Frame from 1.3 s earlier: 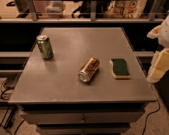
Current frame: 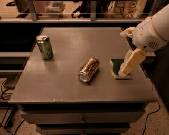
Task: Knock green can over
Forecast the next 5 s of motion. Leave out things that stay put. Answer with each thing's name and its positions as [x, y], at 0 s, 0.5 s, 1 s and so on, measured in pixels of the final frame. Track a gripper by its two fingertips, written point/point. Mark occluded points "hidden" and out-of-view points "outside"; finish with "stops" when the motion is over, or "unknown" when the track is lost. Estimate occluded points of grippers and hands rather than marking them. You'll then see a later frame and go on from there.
robot gripper: [121, 74]/[121, 34] [112, 71]/[113, 33] [103, 66]/[106, 32] [93, 61]/[99, 30] [84, 58]/[91, 29] [76, 55]/[83, 28] [67, 56]/[74, 30] [59, 58]/[66, 33] [52, 60]/[58, 35] [44, 58]/[50, 35] [38, 54]/[43, 38]

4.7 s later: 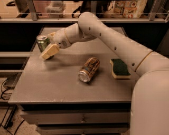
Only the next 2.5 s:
green can: [45, 47] [44, 48] [47, 47] [56, 44] [62, 41] [65, 41]
robot gripper: [41, 58]/[48, 36] [39, 53]/[44, 38] [43, 50]/[46, 37] [52, 48]/[54, 35] [59, 46]/[59, 34] [62, 47]/[62, 34]

